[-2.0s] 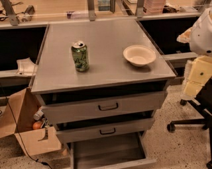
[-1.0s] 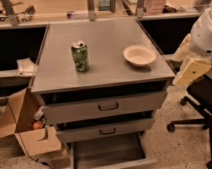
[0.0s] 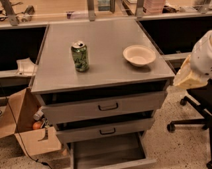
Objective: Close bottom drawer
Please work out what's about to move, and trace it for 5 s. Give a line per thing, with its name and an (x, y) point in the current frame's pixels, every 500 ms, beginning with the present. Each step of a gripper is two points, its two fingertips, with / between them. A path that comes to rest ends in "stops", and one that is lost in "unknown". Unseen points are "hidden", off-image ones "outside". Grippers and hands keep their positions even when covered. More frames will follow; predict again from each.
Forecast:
robot gripper: (175, 80)/(174, 85) (171, 97)/(170, 103) (168, 108)/(167, 114) (162, 124)/(161, 130) (161, 129)/(159, 135) (156, 143)/(155, 149) (151, 165)/(150, 168) outside outside outside outside

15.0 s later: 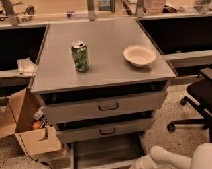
robot gripper: (128, 168)/(128, 168) (128, 168)/(128, 168) (128, 168)/(128, 168) (129, 168)/(128, 168) (131, 165)/(128, 168) (132, 164)/(128, 168) (128, 168)/(126, 168) (127, 168)/(126, 168) (126, 168)/(126, 168) (124, 167)/(124, 168) (123, 166)/(123, 168)

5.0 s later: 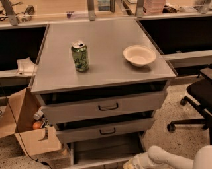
grey drawer with black handle: (108, 151) (108, 150) (108, 150) (107, 148) (107, 147) (107, 147) (107, 147) (107, 147) (107, 147) (107, 146) (106, 145)
robot gripper: (123, 166)/(123, 168) (123, 165)/(122, 168) (124, 164)/(121, 168) (128, 159)/(122, 168) (130, 157)/(123, 168) (126, 161)/(120, 168) (123, 165)/(123, 167) (123, 162)/(123, 164) (123, 159)/(123, 161) (123, 158)/(123, 160) (125, 156)/(122, 162)

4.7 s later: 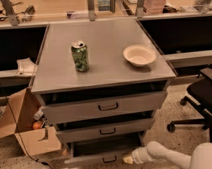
grey drawer with black handle: (107, 146) (106, 145) (106, 143) (106, 142) (106, 142) (106, 142) (106, 142) (106, 141) (106, 141) stops
robot gripper: (123, 157)/(123, 160) (126, 155)/(122, 163) (128, 152)/(120, 166) (129, 151)/(120, 167) (126, 154)/(121, 164) (124, 157)/(123, 161) (123, 154)/(123, 157) (122, 149)/(123, 152) (122, 148)/(123, 151) (123, 147)/(121, 152) (125, 146)/(117, 155)

